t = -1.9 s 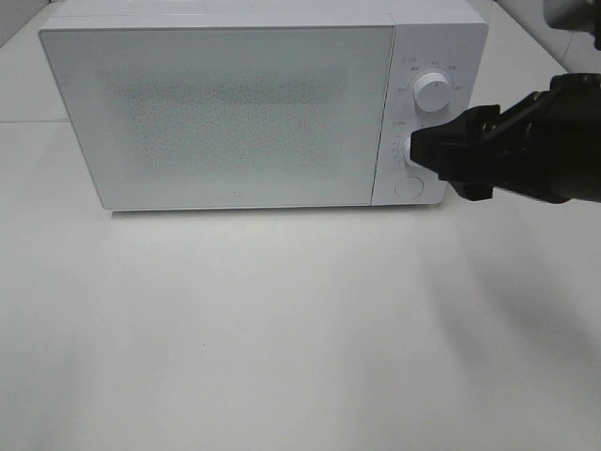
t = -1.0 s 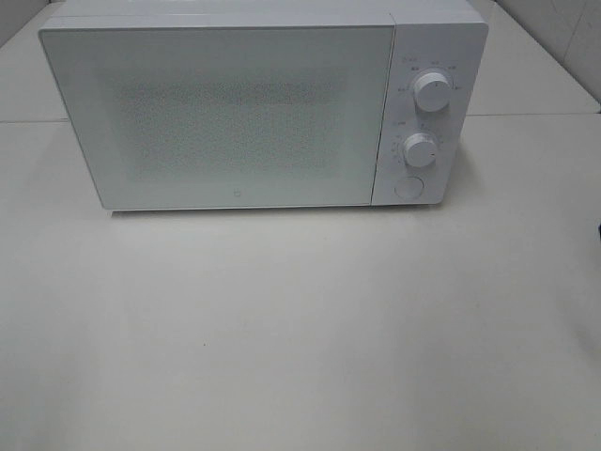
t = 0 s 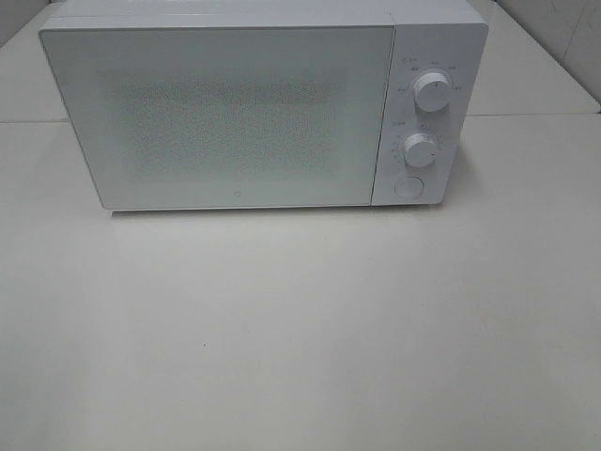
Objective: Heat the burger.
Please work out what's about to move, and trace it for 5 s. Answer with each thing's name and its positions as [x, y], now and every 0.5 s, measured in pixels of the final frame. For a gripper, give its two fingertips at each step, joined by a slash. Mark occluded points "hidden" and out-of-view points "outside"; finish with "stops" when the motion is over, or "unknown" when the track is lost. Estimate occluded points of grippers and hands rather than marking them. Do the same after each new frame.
black robot gripper: outside outside outside outside outside outside outside [457, 196]/[454, 203] [437, 191]/[436, 198] [416, 190]/[416, 197] [403, 190]/[403, 198]

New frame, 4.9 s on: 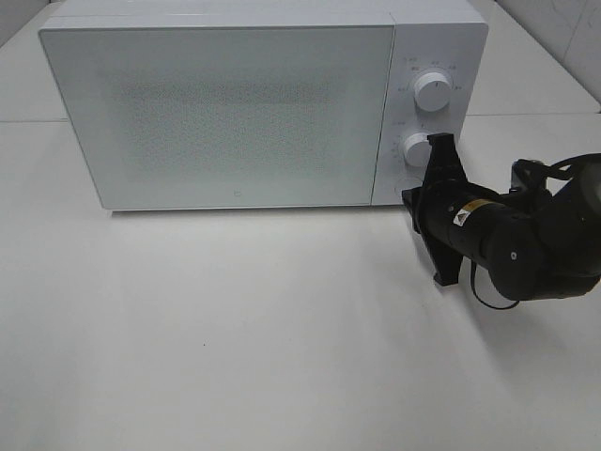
white microwave door: [224, 118] [224, 118] [224, 118] [224, 119] [224, 120] [217, 127] [182, 163] [148, 199] [141, 207] stops
black robot gripper: [404, 191]/[404, 198] [400, 189]/[400, 196] [400, 186]/[400, 193] [399, 183]/[399, 191] [399, 182]/[399, 190] [399, 181]/[399, 189] [400, 181]/[400, 189] [401, 181]/[401, 189] [400, 181]/[400, 189] [396, 179]/[396, 186] [393, 179]/[393, 187]

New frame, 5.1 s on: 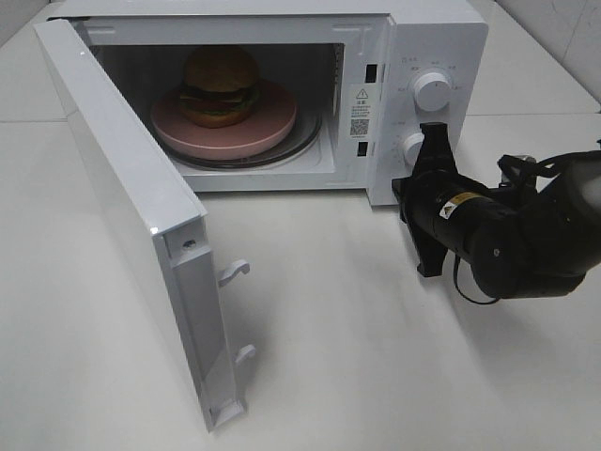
black robot gripper: [393, 180]/[393, 188] [415, 195]/[415, 202] [427, 191]/[425, 199] [418, 173]/[413, 185] [406, 219]/[405, 230] [390, 272]/[394, 282] [408, 310]/[414, 318] [342, 254]/[346, 260] [302, 217]/[306, 222] [283, 206]/[288, 212] [263, 196]/[269, 202]

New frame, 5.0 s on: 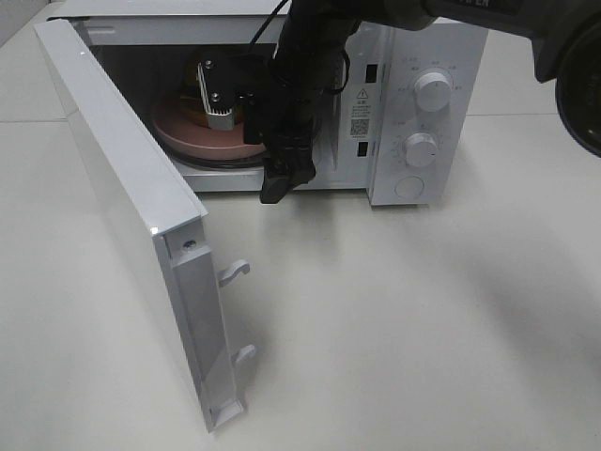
pink plate: [224, 120] [224, 120] [224, 120] [224, 120] [224, 120] [224, 120] [224, 120] [224, 120] [224, 120] [233, 123] [244, 129]
burger: [220, 86] [220, 86] [220, 86] [220, 86] [220, 86] [220, 86] [220, 86] [220, 86] [220, 87] [230, 89] [241, 94]
black robot gripper: [262, 195]/[268, 201] [251, 189]/[258, 194] [237, 186]/[244, 193] [231, 173]/[235, 189] [235, 166]/[237, 188] [236, 158]/[238, 187] [235, 151]/[237, 185] [233, 147]/[238, 188] [232, 147]/[236, 183] [233, 151]/[234, 167] [243, 160]/[243, 172]

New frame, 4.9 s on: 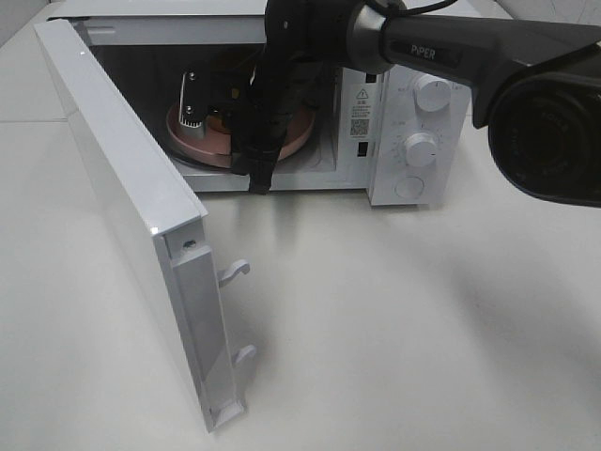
pink plate: [240, 127] [253, 136] [258, 144] [254, 137] [253, 135] [259, 141] [278, 149] [296, 158] [335, 164] [420, 171] [505, 172]
burger: [238, 92] [250, 101] [254, 107] [251, 98] [249, 95] [254, 98] [272, 101] [291, 104] [330, 104] [413, 105] [475, 110]
black robot gripper: [239, 157]/[239, 169] [254, 169]/[254, 181] [266, 177]/[266, 190] [266, 171]/[266, 185] [272, 170]/[271, 184] [289, 179]/[287, 193] [317, 190]/[315, 204] [345, 200]/[342, 215] [384, 215]/[381, 234] [457, 231]/[454, 258] [515, 239]/[512, 268]

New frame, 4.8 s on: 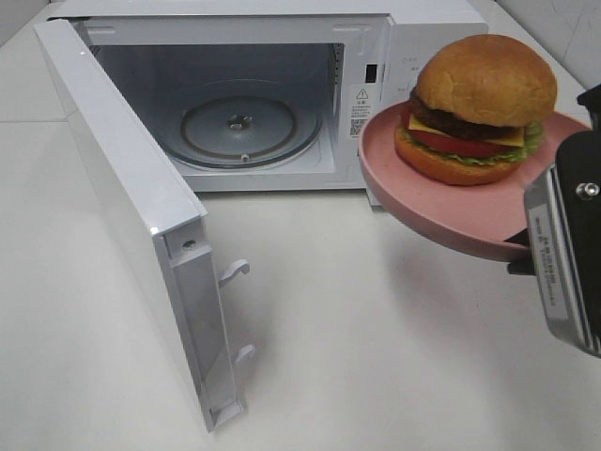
pink plate: [484, 177] [537, 164] [590, 152] hidden hidden hidden hidden hidden hidden hidden hidden
black robot gripper: [515, 239]/[512, 268] outside outside outside outside outside outside [593, 330]/[598, 344] [593, 318]/[592, 336] [593, 303]/[584, 325] outside

